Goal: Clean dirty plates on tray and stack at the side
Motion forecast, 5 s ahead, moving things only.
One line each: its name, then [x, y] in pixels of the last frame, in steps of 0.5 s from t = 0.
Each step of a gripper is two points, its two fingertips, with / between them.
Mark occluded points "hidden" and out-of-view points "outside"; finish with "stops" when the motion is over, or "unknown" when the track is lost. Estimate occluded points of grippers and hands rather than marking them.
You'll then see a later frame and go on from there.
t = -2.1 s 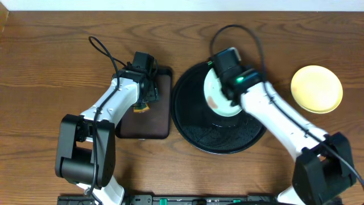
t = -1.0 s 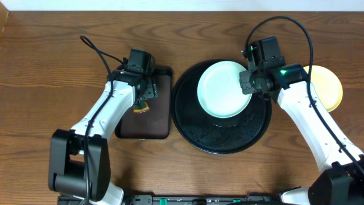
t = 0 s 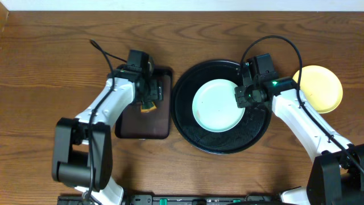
robot's left gripper: [139, 96]/[159, 94] [135, 100]/[153, 96] [135, 95]/[153, 91] [143, 92]/[146, 91] [143, 103]/[146, 102] [141, 111]/[147, 110] [136, 97]/[153, 94] [135, 95]/[151, 93] [138, 102]/[151, 100] [142, 101]/[149, 101] [138, 86]/[139, 86]
robot's right gripper: [242, 96]/[242, 96] [242, 96]/[242, 96] [242, 96]/[242, 96] [242, 96]/[242, 96] [242, 96]/[242, 96] [242, 97]/[242, 97] [241, 97]/[241, 97] [241, 107]/[241, 107] stops

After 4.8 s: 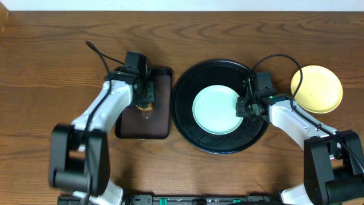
green and yellow sponge: [144, 100] hidden hidden hidden hidden [129, 84] [132, 84] [154, 85] [201, 91] [205, 100] [206, 104]
robot's left gripper: [143, 97]/[144, 97] [136, 76]/[137, 76] [129, 67]/[131, 67] [136, 79]/[137, 79] [134, 69]/[135, 69] [132, 78]/[133, 78] [128, 77]/[130, 77] [150, 78]/[151, 78] [201, 85]/[202, 85] [205, 97]/[206, 98] [205, 101]/[206, 101]
robot's right gripper: [242, 108]/[242, 108] [239, 108]/[245, 108] [236, 104]/[247, 103] [241, 103]/[241, 103] stops

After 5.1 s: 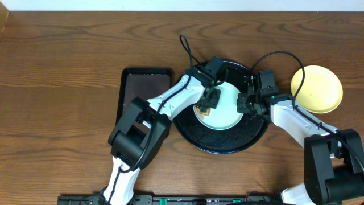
pale green plate: [218, 105] [218, 105] [218, 105] [218, 105] [218, 105] [228, 93] [234, 78] [237, 61] [234, 66] [230, 76] [297, 78]
green and yellow sponge: [206, 104] [218, 114] [202, 84] [146, 89] [144, 96] stops
robot's left gripper: [207, 103]/[208, 104] [221, 112]/[221, 113] [201, 82]/[202, 82] [145, 86]/[146, 86] [142, 93]/[144, 93] [134, 94]/[151, 92] [132, 94]/[153, 92] stops
robot's right gripper: [242, 102]/[242, 102] [242, 102]/[242, 102] [243, 103]/[243, 103] [239, 103]/[247, 104] [241, 103]/[242, 103] [255, 85]/[255, 85] [252, 68]/[252, 68] [252, 60]/[252, 60] [248, 61]/[248, 61] [245, 74]/[245, 74] [344, 83]/[344, 83]

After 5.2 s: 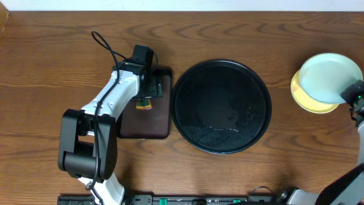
pale green plate: [330, 78] [317, 88] stops
robot's right gripper: [358, 94]/[358, 94] [336, 93]/[347, 102] [276, 76]/[295, 75] [253, 81]/[280, 71] [254, 81]/[280, 71] [288, 33]/[333, 20] [313, 93]/outside [278, 111]/[319, 107] [267, 118]/[300, 115] [271, 117]/[303, 116] [271, 117]/[303, 116]

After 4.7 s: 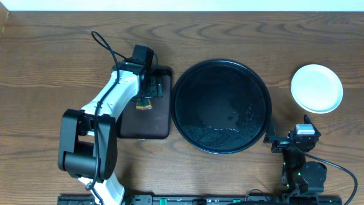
robot's left gripper: [131, 94]/[154, 92] [131, 94]/[154, 92] [131, 94]/[154, 92] [87, 75]/[118, 66] [77, 118]/[105, 107] [70, 111]/[99, 105] [91, 119]/[115, 111] [95, 119]/[122, 115] stops

